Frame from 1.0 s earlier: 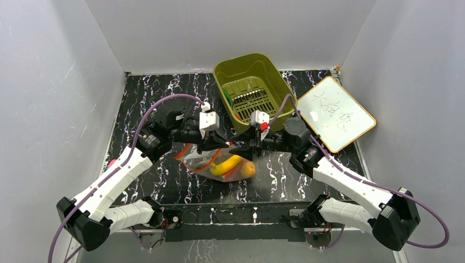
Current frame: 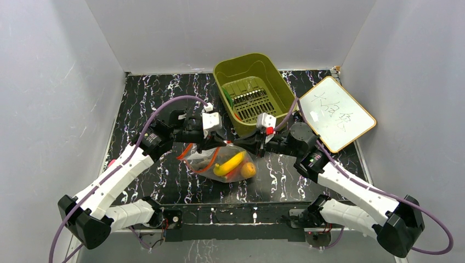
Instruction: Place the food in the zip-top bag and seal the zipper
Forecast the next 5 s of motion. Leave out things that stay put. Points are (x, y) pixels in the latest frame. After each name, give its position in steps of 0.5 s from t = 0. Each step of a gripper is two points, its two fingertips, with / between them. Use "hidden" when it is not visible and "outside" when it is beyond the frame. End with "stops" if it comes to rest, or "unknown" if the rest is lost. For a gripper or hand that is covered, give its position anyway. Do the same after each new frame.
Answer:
robot's left gripper: (226, 143)/(226, 143) (228, 145)/(228, 146) (229, 144)/(229, 144) (229, 143)/(229, 143) (226, 143)/(226, 144) (225, 145)/(225, 146) (225, 147)/(225, 147) (225, 147)/(225, 147) (223, 144)/(223, 144) (221, 145)/(221, 145) (216, 147)/(216, 148)
robot's right gripper: (233, 143)/(233, 143) (229, 150)/(230, 144) (228, 146)/(228, 146) (232, 145)/(232, 145) (235, 142)/(235, 142) (230, 150)/(232, 141) (228, 146)/(228, 145) (228, 146)/(228, 146) (233, 141)/(233, 141) (237, 137)/(237, 137) (247, 134)/(247, 134)

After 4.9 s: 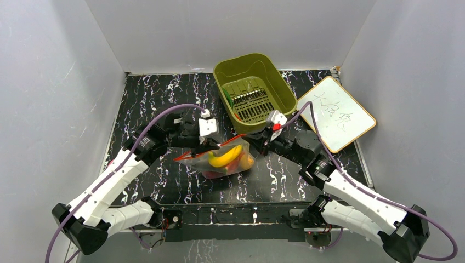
clear zip-top bag of toy fruit: (219, 158) (227, 159) (236, 156) (227, 158) (217, 161) (209, 158) (203, 151) (197, 144) (193, 145) stops
robot's left gripper: (219, 146)/(219, 147) (212, 150)/(212, 150) (205, 155)/(205, 155) (193, 156)/(194, 156) (181, 161)/(181, 161) (179, 152)/(179, 152) (164, 136)/(164, 136) (158, 130)/(164, 132) (159, 115)/(181, 120) (174, 116)/(193, 116) (179, 116)/(197, 116)
robot's right gripper: (242, 135)/(242, 135) (253, 131)/(253, 131) (266, 131)/(266, 131) (265, 134)/(265, 134) (247, 135)/(247, 135) (226, 118)/(226, 118) (219, 114)/(228, 101) (232, 124)/(246, 106) (244, 123)/(264, 118) (252, 118)/(273, 118) (257, 119)/(277, 121)

